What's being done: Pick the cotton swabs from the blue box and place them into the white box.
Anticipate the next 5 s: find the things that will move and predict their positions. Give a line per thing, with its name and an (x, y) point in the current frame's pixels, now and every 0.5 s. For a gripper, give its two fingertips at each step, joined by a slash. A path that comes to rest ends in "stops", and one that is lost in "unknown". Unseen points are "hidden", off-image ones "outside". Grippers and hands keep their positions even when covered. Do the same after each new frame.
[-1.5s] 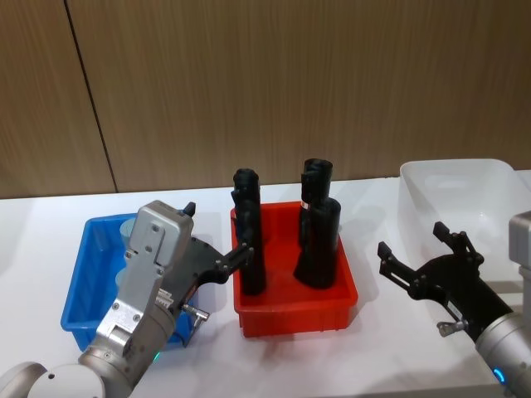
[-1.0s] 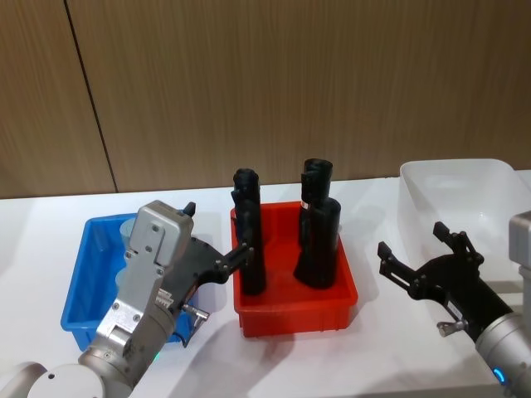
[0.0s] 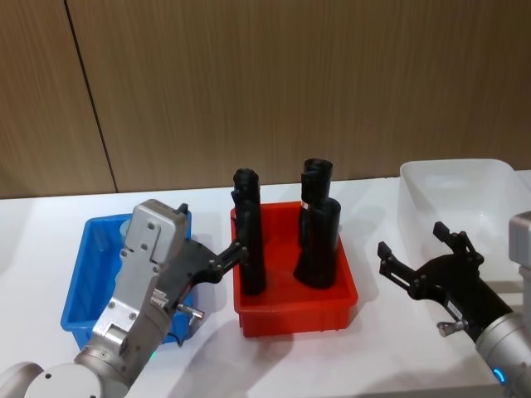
cotton swab jar with blue lid: (136, 289) (136, 289) (136, 289) (136, 289) (136, 289) (136, 289) (136, 285) (137, 279) (154, 238) (193, 212) (240, 199)
robot's left gripper: (183, 213)/(237, 236) (143, 222)/(198, 239) (109, 249)/(163, 258) (98, 262)/(149, 269) (103, 267)/(151, 274) (111, 272)/(158, 279) (119, 275)/(157, 280) (120, 263)/(151, 266) (136, 218)/(169, 226) (174, 187)/(207, 197) (227, 172)/(258, 185)

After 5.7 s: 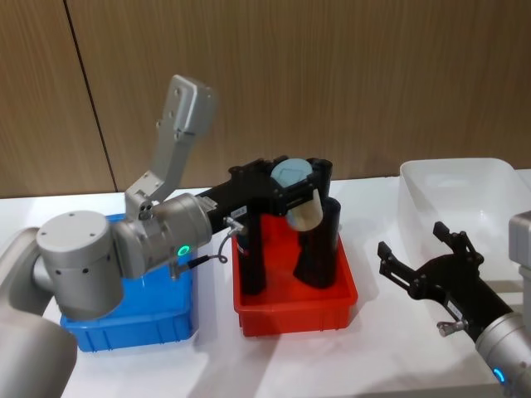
cotton swab jar with blue lid: (298, 193) (315, 192) (319, 191) (320, 191) (321, 191) (321, 191) (321, 191) (321, 188) (320, 185) (324, 185) (348, 192)
robot's left gripper: (287, 167)/(316, 182) (303, 164)/(331, 179) (308, 163)/(337, 179) (310, 163)/(338, 179) (311, 163)/(339, 179) (311, 162)/(339, 178) (310, 162)/(339, 178) (310, 162)/(338, 178) (309, 162)/(340, 180) (303, 159)/(345, 183) (303, 159)/(345, 183)
robot's right gripper: (381, 245)/(435, 226) (381, 245)/(434, 226) (364, 247)/(416, 222) (345, 236)/(393, 208) (328, 227)/(375, 198) (308, 225)/(353, 195) (299, 222)/(342, 192) (301, 208)/(329, 189) (299, 202)/(328, 182) (299, 200)/(327, 181) (310, 211)/(338, 194)

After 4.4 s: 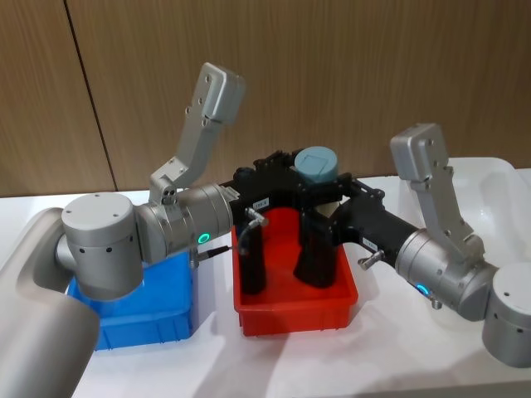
cotton swab jar with blue lid: (319, 183) (343, 191) (367, 198) (418, 190) (454, 198) (455, 234) (456, 263) (456, 263) (456, 263) hidden hidden
robot's left gripper: (303, 159)/(345, 183) (303, 159)/(345, 183) (303, 159)/(345, 183) (303, 159)/(345, 183) (303, 159)/(345, 183) (303, 159)/(345, 183) (303, 159)/(345, 183) (282, 170)/(325, 195) (243, 188)/(290, 213) (210, 203)/(261, 228) (192, 212)/(246, 236)
robot's right gripper: (299, 200)/(327, 181) (306, 208)/(334, 190) (340, 216)/(368, 201) (404, 203)/(434, 192) (439, 197)/(477, 187) (448, 195)/(497, 184) (451, 193)/(501, 182) (438, 202)/(488, 189) (413, 220)/(464, 204) (388, 240)/(441, 221) (381, 245)/(435, 226)

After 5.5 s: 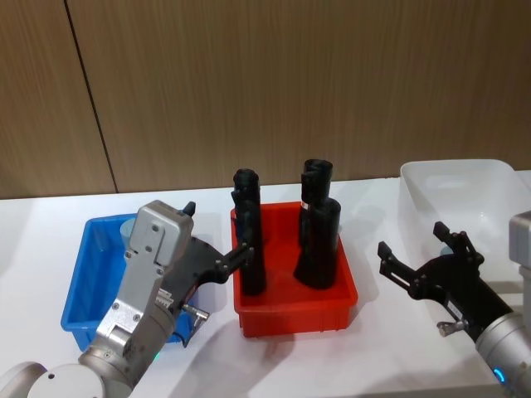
robot's right gripper: (382, 245)/(435, 225) (381, 245)/(435, 226) (381, 245)/(434, 225) (367, 241)/(417, 220) (345, 240)/(391, 216) (329, 237)/(370, 215) (324, 228)/(362, 209) (322, 221)/(359, 204) (319, 218)/(354, 202) (314, 216)/(348, 201) (306, 214)/(334, 200)

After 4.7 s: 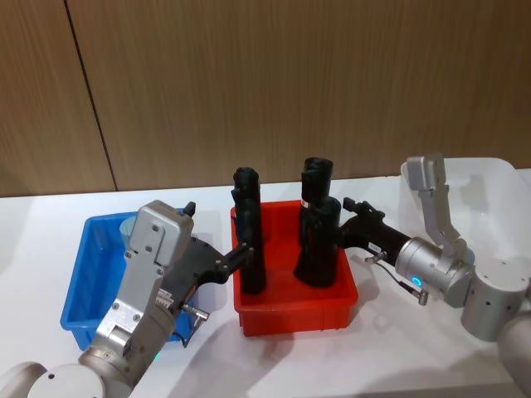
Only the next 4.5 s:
black garbage bag roll: (319, 244) (319, 243) (322, 220) (338, 186) (382, 147) (423, 151) (442, 195) (453, 231) (444, 231) (444, 231)
robot's right gripper: (310, 216)/(345, 200) (307, 211)/(328, 201) (311, 194)/(325, 186) (330, 148)/(344, 141) (380, 106)/(396, 99) (436, 91)/(455, 86) (480, 102)/(508, 97) (481, 109)/outside (484, 109)/outside (484, 110)/outside

